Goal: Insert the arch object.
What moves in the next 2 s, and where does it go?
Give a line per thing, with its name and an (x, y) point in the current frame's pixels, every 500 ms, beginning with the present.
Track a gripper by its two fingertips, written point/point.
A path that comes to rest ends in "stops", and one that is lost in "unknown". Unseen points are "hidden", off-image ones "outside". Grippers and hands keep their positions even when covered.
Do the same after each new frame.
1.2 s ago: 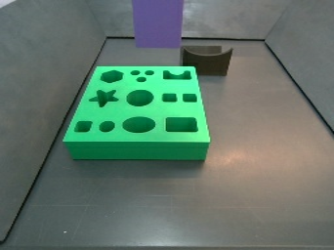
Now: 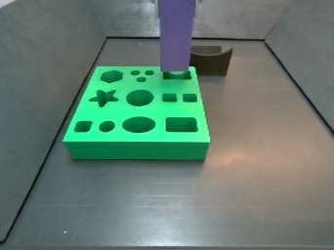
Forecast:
purple arch block: (176, 26) (178, 35) (180, 46) (180, 56) (180, 59)
robot gripper: (158, 18)/(195, 18) (161, 25)/(197, 25) (163, 35)/(198, 35) (164, 45)/(199, 45) (162, 49)/(197, 50)

